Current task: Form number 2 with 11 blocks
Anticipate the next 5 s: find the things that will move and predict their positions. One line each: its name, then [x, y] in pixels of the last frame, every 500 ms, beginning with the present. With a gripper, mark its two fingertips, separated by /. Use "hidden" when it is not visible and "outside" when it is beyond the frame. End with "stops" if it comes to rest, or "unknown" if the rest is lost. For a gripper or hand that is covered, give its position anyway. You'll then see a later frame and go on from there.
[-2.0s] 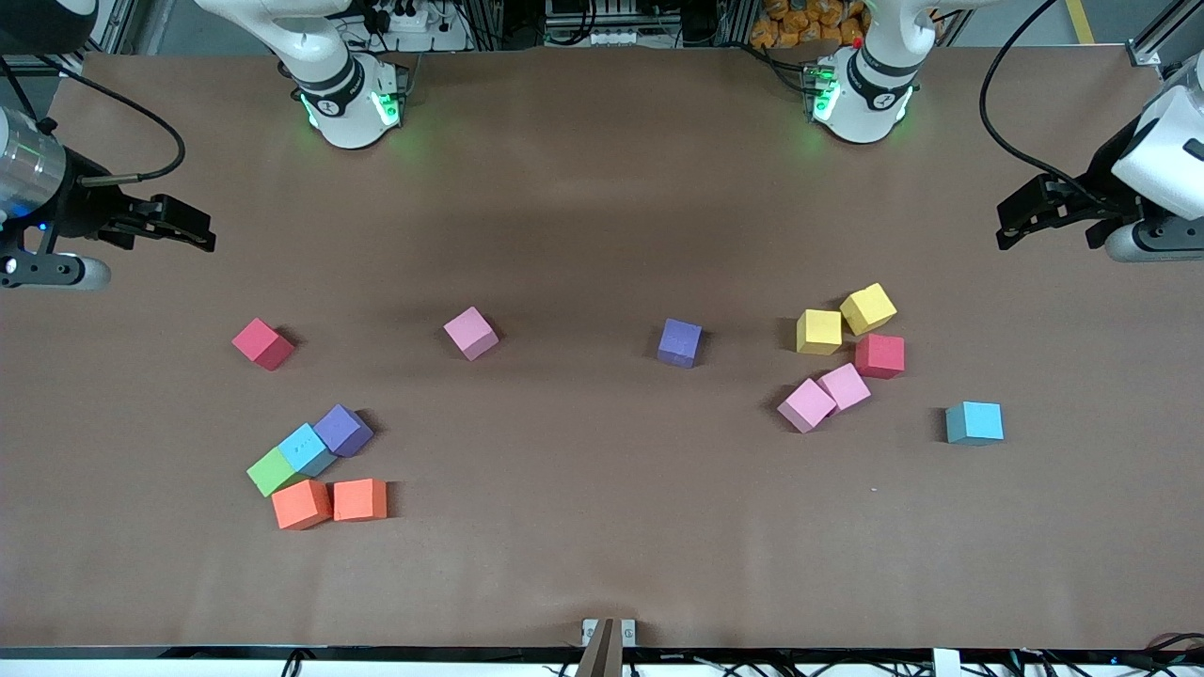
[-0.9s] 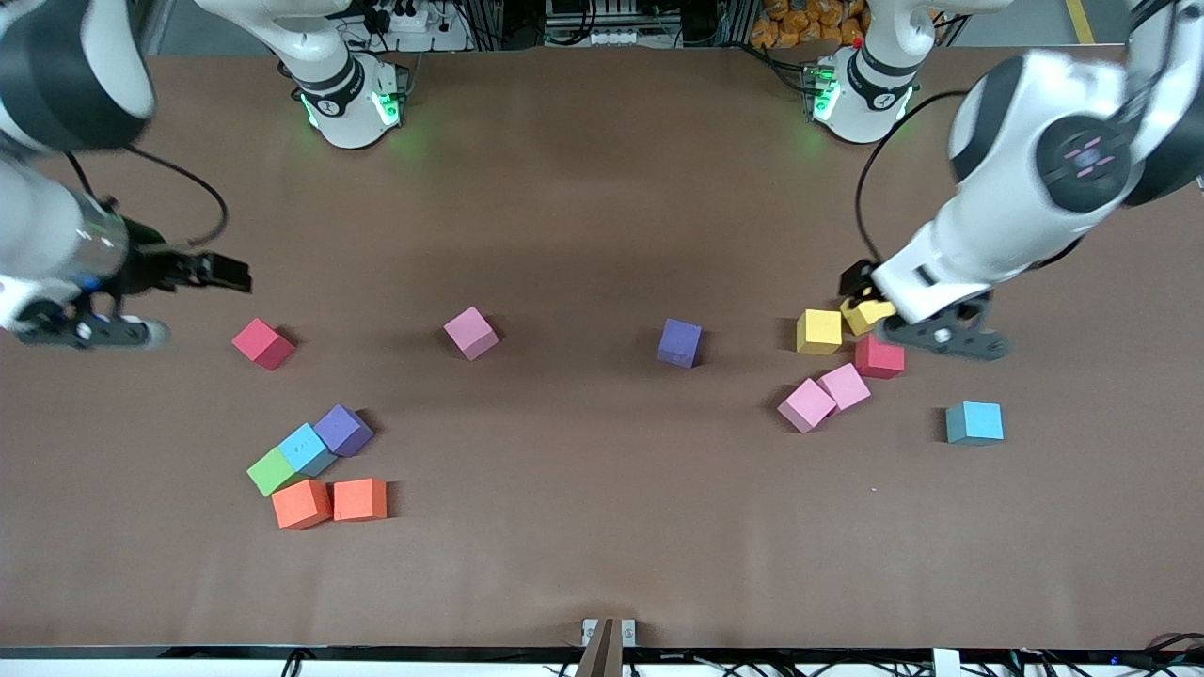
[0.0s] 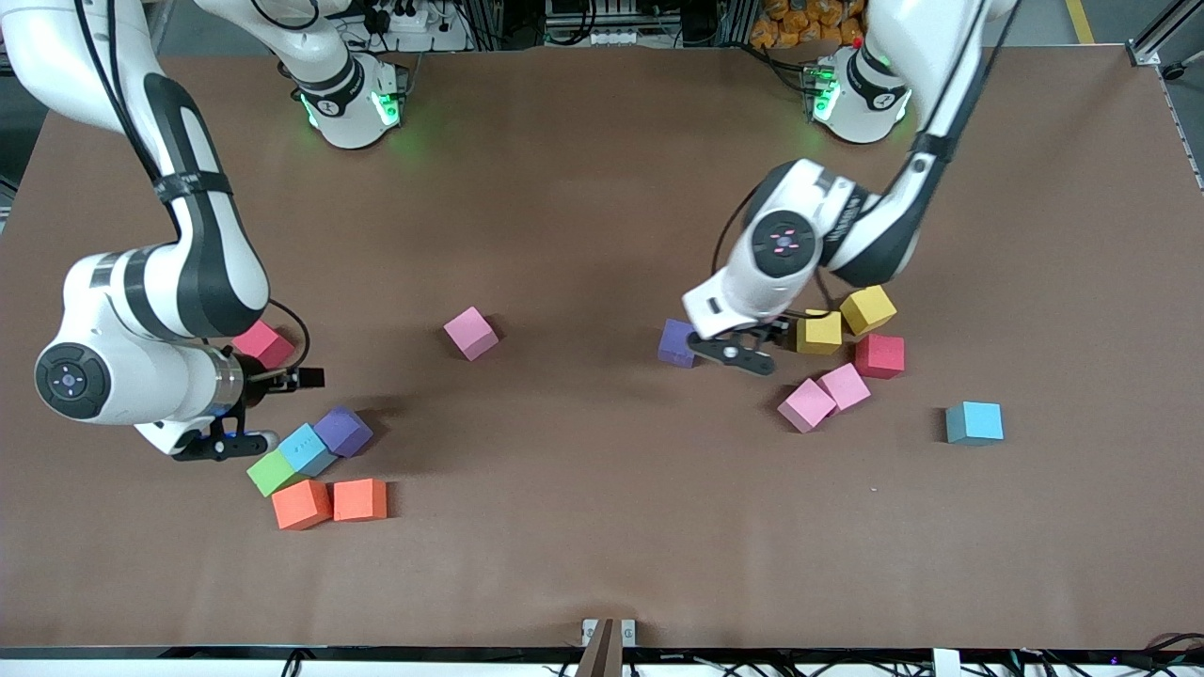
purple cube: [679, 342] hidden hidden hidden hidden [660, 335] [622, 253] hidden hidden hidden hidden
purple cube: [342, 431] [342, 431] [342, 431] [342, 431] [344, 432] [346, 434] [348, 434] [354, 434] [378, 420] [402, 405] [422, 392]
robot's left gripper: [703, 321]/[755, 339] [672, 335]/[722, 350] [654, 336]/[703, 346] [656, 342]/[705, 352] [656, 349]/[695, 357] [646, 329]/[677, 334] [607, 250]/[638, 250] [579, 200]/[608, 201] stops
robot's right gripper: [264, 386]/[320, 381] [279, 435]/[330, 412] [320, 453]/[362, 422] [333, 456]/[372, 423] [331, 450]/[368, 416] [325, 446]/[362, 413] [334, 440]/[356, 419] [339, 441]/[360, 422] [363, 427]/[387, 410] [387, 407]/[413, 393] [413, 392]/[440, 379]

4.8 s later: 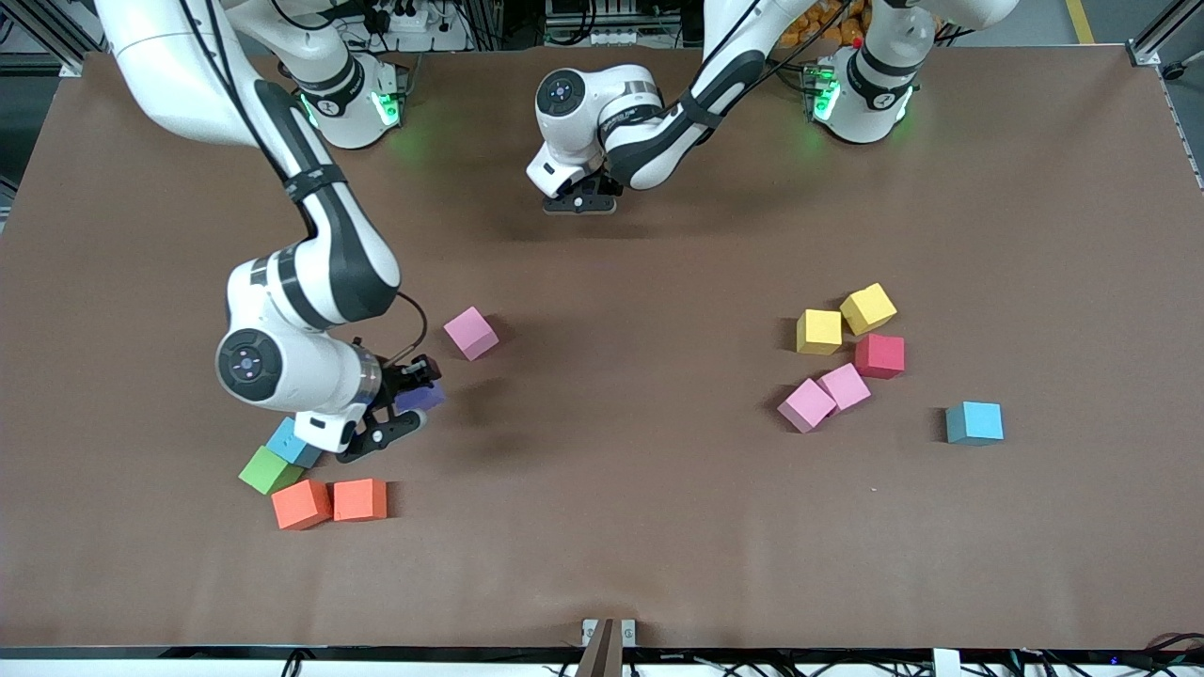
purple cube: [419, 393] [426, 391] [441, 382] [474, 368] [532, 334] [537, 296] [536, 261] [537, 238] [544, 218] [552, 202] [554, 198]
robot's left gripper: [576, 198]/[604, 198] [575, 197]/[607, 197] [562, 195]/[607, 194] [566, 199]/[614, 194] [632, 273]/[682, 257] [720, 334]/[773, 318] [780, 358]/[837, 356] [795, 354]/[851, 361] [807, 346]/[861, 351] [807, 343]/[859, 348] [794, 335]/[846, 341]
robot's right gripper: [403, 396]/[430, 383] [409, 393]/[436, 380] [412, 385]/[440, 372] [453, 369]/[480, 356] [528, 336]/[551, 319] [513, 312]/[528, 287] [526, 265]/[533, 240] [526, 251]/[530, 227] [547, 220]/[551, 197] [547, 212]/[552, 190] [550, 208]/[554, 186]

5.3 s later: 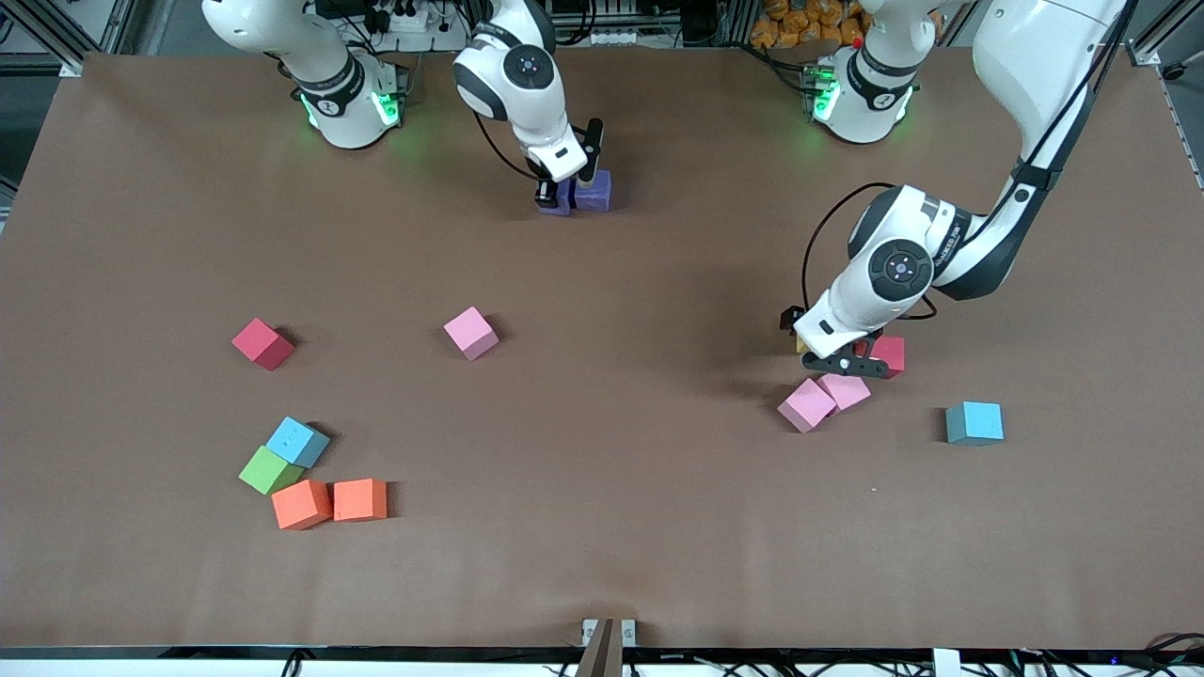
yellow cube: [818, 331] [818, 331] [818, 331] [818, 331] [818, 331] [817, 331] [811, 331] [796, 333] [788, 321] [774, 306] [738, 281]
robot's left gripper: [793, 332]/[845, 337] [793, 329]/[844, 334] [795, 330]/[845, 334] [794, 329]/[844, 334] [795, 329]/[842, 334] [798, 330]/[838, 334] [802, 333]/[832, 336] [782, 331]/[811, 336] [757, 316]/[784, 325] [752, 299]/[776, 315] [719, 272]/[736, 294]
robot's right gripper: [552, 205]/[556, 183] [556, 200]/[561, 178] [560, 197]/[565, 175] [562, 196]/[568, 174] [561, 198]/[571, 160] [565, 197]/[575, 159] [557, 202]/[570, 161] [454, 297]/[488, 257] [413, 347]/[452, 311] [431, 358]/[471, 327] [451, 344]/[490, 317]

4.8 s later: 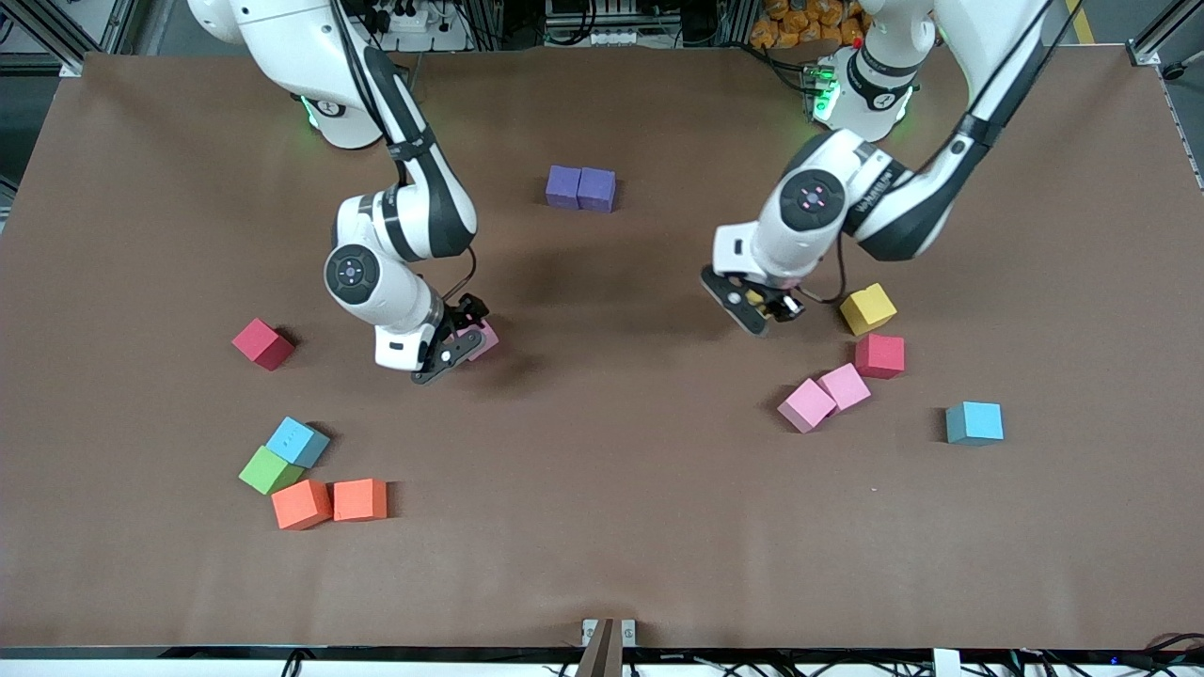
yellow cube: [760, 295] [714, 264] [681, 235] [667, 212] [660, 197] [656, 193] [648, 190] [642, 190] [634, 188] stops
robot's left gripper: [744, 290]/[764, 311] [697, 249]/[711, 273] [671, 216]/[680, 240] [660, 192]/[665, 216] [655, 180]/[658, 204] [652, 177]/[655, 200] [643, 173]/[646, 196] [636, 175]/[639, 197] [629, 171]/[631, 194] [627, 175]/[628, 197] [626, 181]/[627, 203]
robot's right gripper: [439, 353]/[479, 324] [453, 341]/[492, 314] [454, 340]/[494, 315] [442, 347]/[483, 326] [441, 350]/[482, 330] [454, 343]/[497, 327] [449, 338]/[495, 326] [445, 342]/[491, 329] [452, 344]/[484, 335] [459, 350]/[488, 342] [466, 351]/[496, 346]

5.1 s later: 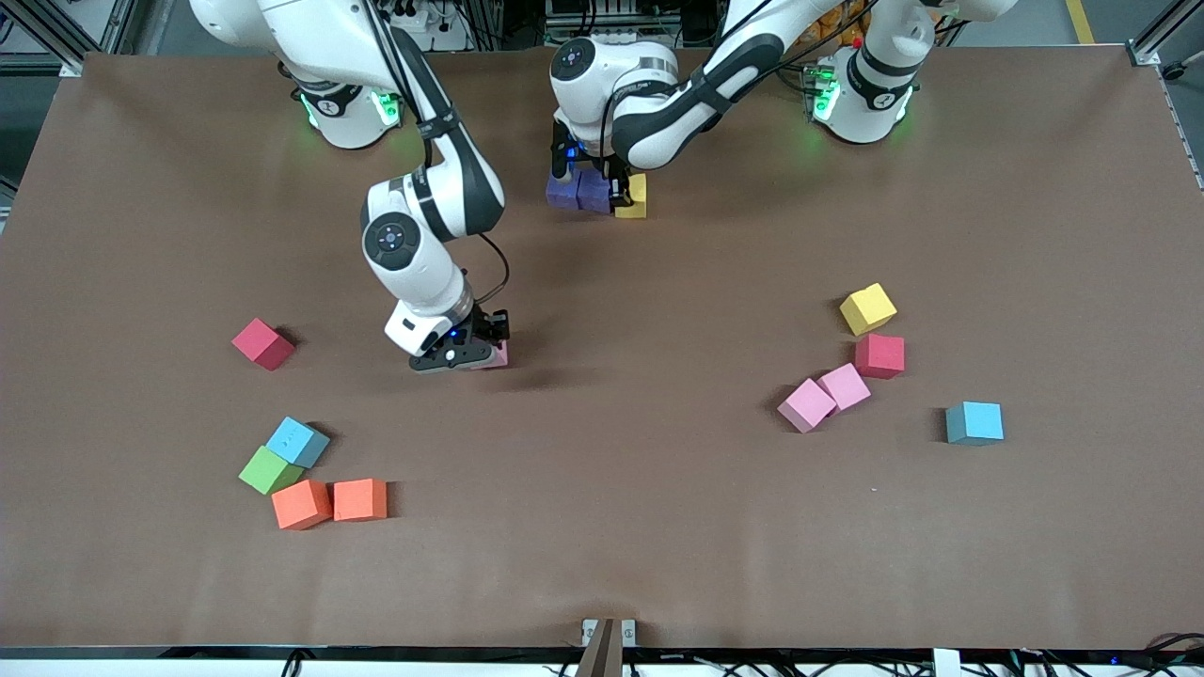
pink cube: [485, 346] [510, 337] [517, 334] [523, 329] [523, 325] [526, 319] [548, 300] [571, 282] [595, 261] [608, 251] [619, 245]
robot's left gripper: [626, 181]/[627, 203] [626, 180]/[627, 202] [626, 180]/[627, 202] [626, 172]/[627, 204] [625, 167]/[626, 206] [621, 168]/[623, 207] [619, 167]/[621, 207] [644, 165]/[653, 209] [697, 201]/[721, 246] [758, 264]/[800, 307] [803, 306]/[856, 337]
robot's right gripper: [469, 350]/[498, 345] [494, 337]/[524, 334] [501, 334]/[531, 332] [506, 329]/[536, 327] [505, 325]/[536, 324] [507, 320]/[537, 319] [528, 302]/[558, 303] [548, 285]/[577, 288] [581, 258]/[611, 260] [593, 247]/[621, 248] [607, 242]/[635, 243]

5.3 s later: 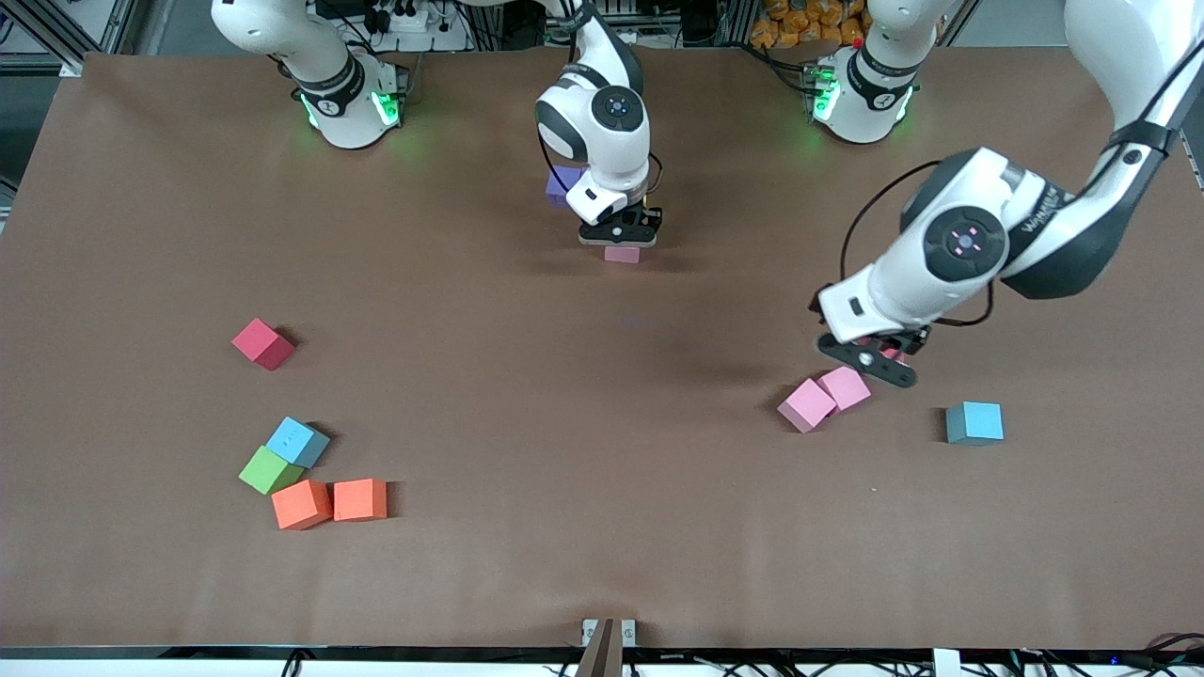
robot's left gripper: [825, 321]/[882, 344] [840, 346]/[897, 366] [831, 351]/[886, 373] [812, 354]/[867, 376] [824, 364]/[880, 384] [821, 363]/[877, 383] [813, 346]/[870, 366] [832, 343]/[891, 363] [820, 338]/[875, 362] [822, 339]/[875, 369] [821, 345]/[872, 378]
robot's right gripper: [608, 241]/[636, 242] [613, 234]/[641, 234] [616, 229]/[643, 230] [616, 226]/[644, 226] [617, 222]/[645, 222] [608, 220]/[650, 220] [607, 234]/[653, 234] [564, 292]/[613, 288] [459, 374]/[510, 364] [383, 419]/[438, 410] [331, 467]/[387, 458]

